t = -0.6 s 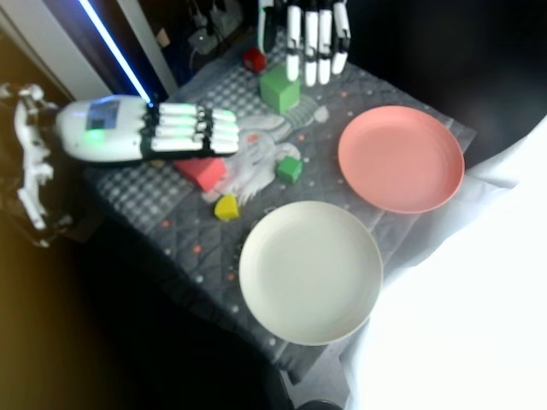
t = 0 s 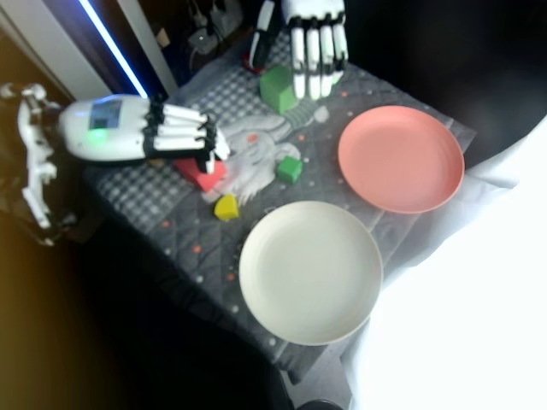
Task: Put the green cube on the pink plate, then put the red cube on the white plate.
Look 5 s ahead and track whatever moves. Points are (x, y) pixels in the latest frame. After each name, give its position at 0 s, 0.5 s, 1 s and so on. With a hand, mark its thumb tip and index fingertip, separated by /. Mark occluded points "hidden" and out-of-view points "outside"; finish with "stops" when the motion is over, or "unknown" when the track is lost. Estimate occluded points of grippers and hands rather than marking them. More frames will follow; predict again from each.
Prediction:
large green cube: (279, 89) (286, 90) (293, 90) (320, 77) (370, 99) (392, 123) (383, 136) (374, 149) (371, 154) stops
large red cube: (201, 167) (201, 167) (201, 167) (201, 167) (201, 167) (201, 167) (201, 167) (201, 167) (206, 166) (215, 164) (225, 162)
left robot hand: (195, 135)/(219, 138) (195, 136)/(219, 138) (195, 137)/(219, 138) (195, 137)/(219, 138) (197, 138)/(219, 141) (198, 141)/(219, 143) (200, 145)/(223, 145) (203, 148)/(228, 148) (207, 148)/(235, 149) (212, 145)/(243, 147) (217, 143)/(251, 146)
right robot hand: (255, 67)/(300, 97) (266, 71)/(303, 101) (277, 74)/(305, 105) (303, 63)/(335, 95) (346, 98)/(390, 120) (367, 124)/(409, 147) (343, 94)/(416, 115) (320, 64)/(422, 82) (310, 48)/(417, 60) (308, 42)/(405, 44) (307, 36)/(393, 28)

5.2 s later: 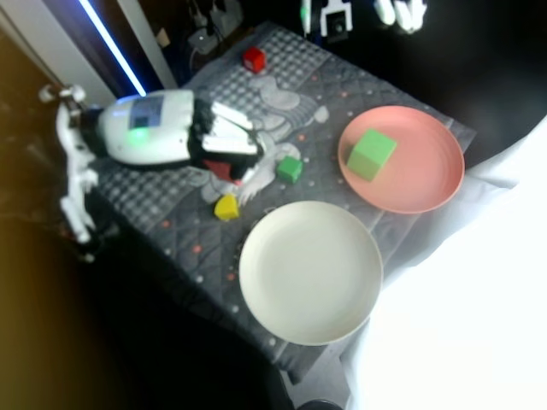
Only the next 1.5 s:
left robot hand: (219, 142)/(255, 145) (267, 199)/(305, 202) (308, 244)/(347, 247) (319, 242)/(360, 245)
right robot hand: (306, 33)/(388, 22) (302, 21)/(384, 10) (299, 12)/(380, 0) (299, 13)/(380, 0)

